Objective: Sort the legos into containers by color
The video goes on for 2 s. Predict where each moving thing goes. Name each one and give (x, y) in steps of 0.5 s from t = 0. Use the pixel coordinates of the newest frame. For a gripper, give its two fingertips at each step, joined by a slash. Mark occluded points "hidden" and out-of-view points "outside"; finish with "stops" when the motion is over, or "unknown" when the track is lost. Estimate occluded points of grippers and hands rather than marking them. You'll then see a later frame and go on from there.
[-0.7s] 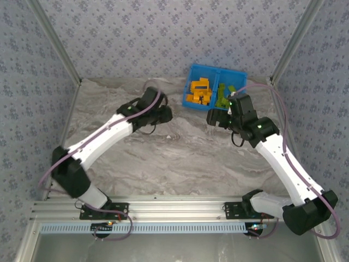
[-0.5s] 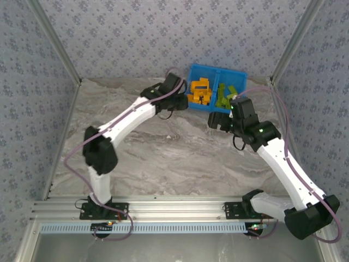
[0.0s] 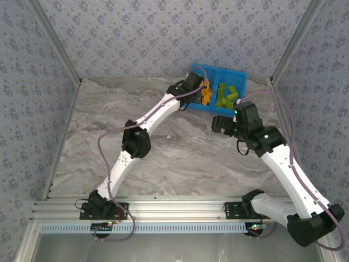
robot's left gripper: (192, 95)/(196, 95) (193, 91)/(203, 93) (177, 93)/(191, 96) (134, 126)/(154, 133) (96, 137)/(117, 135)
robot's right gripper: (217, 122)/(238, 126) (219, 124)/(240, 128) (229, 132)/(250, 137) (243, 135)/(263, 140) (238, 127)/(257, 131)

